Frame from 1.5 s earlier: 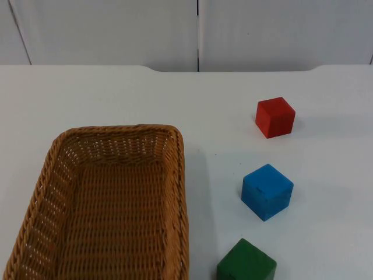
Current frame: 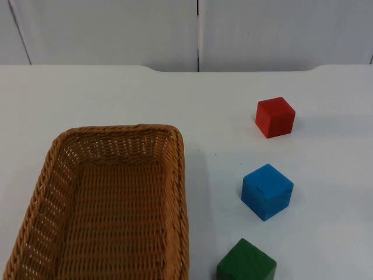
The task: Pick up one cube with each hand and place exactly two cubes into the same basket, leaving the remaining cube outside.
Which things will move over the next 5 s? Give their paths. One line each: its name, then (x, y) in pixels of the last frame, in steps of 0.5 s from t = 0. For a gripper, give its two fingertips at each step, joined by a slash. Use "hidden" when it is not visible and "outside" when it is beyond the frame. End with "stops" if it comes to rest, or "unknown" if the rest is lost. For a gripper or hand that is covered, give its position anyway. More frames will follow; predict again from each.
robot's left gripper: outside outside outside outside/(49, 17) outside (154, 46)/(207, 63) (212, 91)/(258, 125) (248, 117)/(289, 157) (248, 149)/(289, 186) (248, 169)/(285, 205) (250, 172)/(285, 206)
robot's right gripper: outside outside outside outside (347, 21)/outside (292, 37)/(338, 27) (265, 65)/(305, 55) (260, 90)/(299, 78) (257, 97)/(294, 86) (253, 120)/(289, 109) (255, 123)/(285, 114)

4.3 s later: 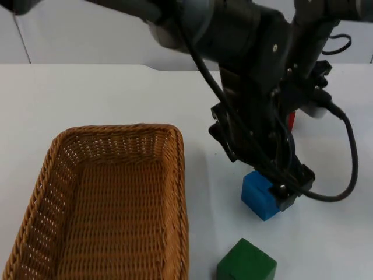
red cube: (275, 117) (275, 117) (277, 116) (285, 93) (298, 47) (312, 1) (311, 1) (292, 5) (255, 17) (207, 51) (176, 91)
blue cube: (267, 192) (267, 192) (263, 188) (257, 193) (257, 163) (258, 134) (228, 134) (181, 156) (128, 168) (94, 208) (88, 224)
robot's left gripper: (246, 164)/(284, 200) (248, 172)/(285, 208) (256, 179)/(277, 199) (250, 184)/(271, 204) (255, 130)/(280, 149) (247, 122)/(273, 141) (214, 121)/(241, 141) (177, 142)/(204, 164) (115, 148)/(143, 173) (84, 189)/(113, 215) (72, 195)/(103, 220)
robot's right gripper: (254, 115)/(291, 104) (252, 123)/(288, 112) (261, 121)/(280, 115) (263, 101)/(283, 95) (278, 19)/(302, 13) (286, 4)/outside outside (271, 6)/(294, 2) (225, 18)/(247, 11) (173, 51)/(195, 41) (141, 109)/(162, 95)

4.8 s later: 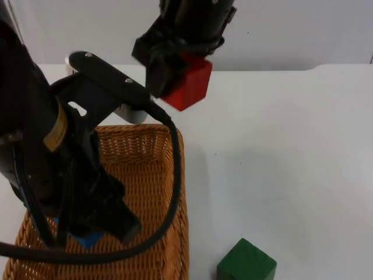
red cube: (184, 80) (163, 106) (149, 140) (148, 173) (149, 179) (142, 186) (137, 190) stops
blue cube: (85, 215) (93, 239) (96, 252) (97, 254) (104, 265) stops
robot's left gripper: (72, 196)/(103, 220) (58, 223)/(89, 248) (84, 228)/(114, 251) (91, 239)/(120, 264) (93, 266)/outside (94, 267)/outside (83, 240)/(120, 273) (45, 135)/(92, 163) outside outside outside
robot's right gripper: (157, 90)/(178, 77) (126, 120)/(148, 106) (115, 142)/(136, 128) (124, 183)/(144, 168) (123, 184)/(143, 168) (123, 184)/(143, 168) (114, 163)/(139, 145) (92, 39)/(125, 24) (93, 9)/outside (119, 13)/outside (177, 22)/(212, 5)

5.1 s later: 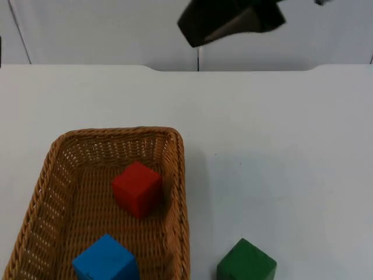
robot's right gripper: (195, 30)/(229, 12) (294, 53)/(322, 27) outside outside outside outside outside outside outside outside outside

